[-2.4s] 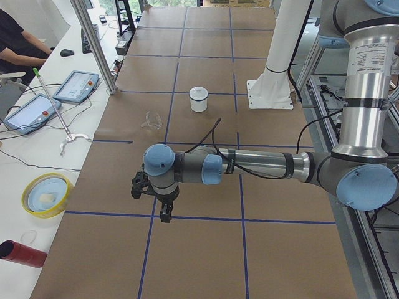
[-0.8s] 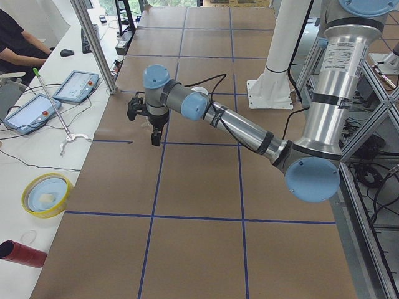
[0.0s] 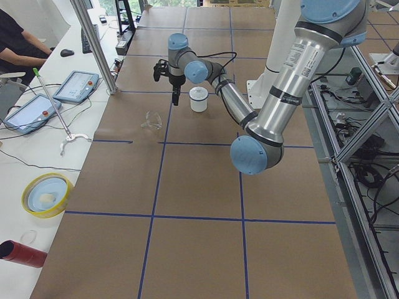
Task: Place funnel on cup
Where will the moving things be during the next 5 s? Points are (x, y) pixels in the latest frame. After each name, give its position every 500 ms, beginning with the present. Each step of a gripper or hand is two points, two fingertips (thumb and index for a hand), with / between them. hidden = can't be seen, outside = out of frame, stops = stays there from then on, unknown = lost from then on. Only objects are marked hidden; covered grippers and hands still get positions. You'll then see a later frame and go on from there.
white round lid: (198, 93) (198, 93) (198, 93) (198, 93) (198, 93) (198, 93) (198, 93) (198, 92) (198, 92) (197, 99) (196, 111)
robot's left gripper: (178, 104)/(180, 91) (188, 98)/(191, 88) (196, 95)/(198, 84) (198, 95)/(199, 84) (198, 95)/(199, 85) (198, 95)/(199, 86) (199, 95)/(200, 88) (199, 93)/(200, 88) (199, 91)/(200, 88) (197, 88)/(198, 84) (195, 101)/(196, 97)

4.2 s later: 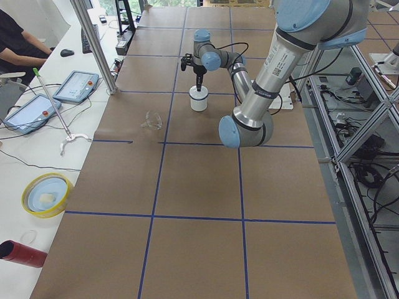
white round lid: (198, 92) (197, 103) (195, 115) (194, 122) (193, 127) stops
clear funnel: (152, 121) (152, 121) (152, 121) (152, 121) (152, 121) (152, 121) (152, 121) (152, 121) (151, 119) (149, 117) (148, 114)
robot's left gripper: (199, 91)/(200, 87) (196, 89)/(197, 85) (195, 110)/(197, 105) (194, 127)/(195, 122) (191, 127)/(193, 119) (179, 118)/(179, 106) (171, 116)/(164, 103) (158, 117)/(149, 105) (152, 120)/(143, 108) (148, 117)/(144, 111) (143, 107)/(143, 106)

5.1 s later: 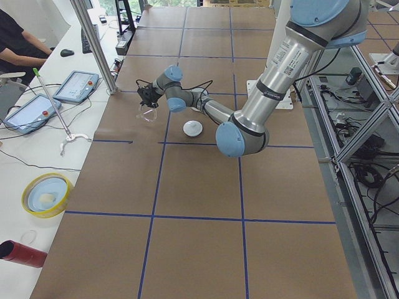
clear funnel: (147, 113) (164, 100) (181, 86) (191, 82) (194, 85) (198, 89) stops
human hand on the right: outside outside (52, 49)/(56, 47) (61, 44)/(64, 41) (77, 34)/(81, 31) (93, 24)/(98, 20) (96, 21)/(100, 16) (97, 22)/(101, 17) (97, 22)/(101, 18) (96, 21)/(101, 18) (95, 19)/(100, 17)
robot's left gripper: (142, 103)/(142, 102) (150, 88)/(149, 87) (171, 76)/(170, 76) (193, 75)/(193, 75) (199, 78)/(199, 77) (200, 79)/(200, 78) (201, 84)/(199, 77) (202, 80)/(200, 70) (184, 90)/(185, 78) (157, 122)/(163, 109) (146, 176)/(156, 159)

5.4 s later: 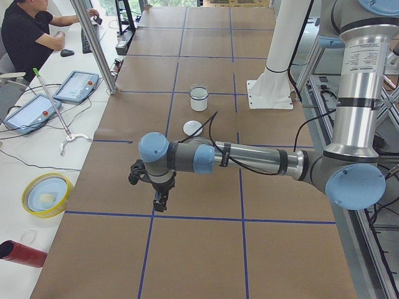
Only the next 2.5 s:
robot's left gripper: (163, 207)/(171, 186) (175, 216)/(181, 195) (176, 218)/(180, 196) (176, 221)/(179, 198) (175, 224)/(178, 201) (174, 226)/(177, 203)

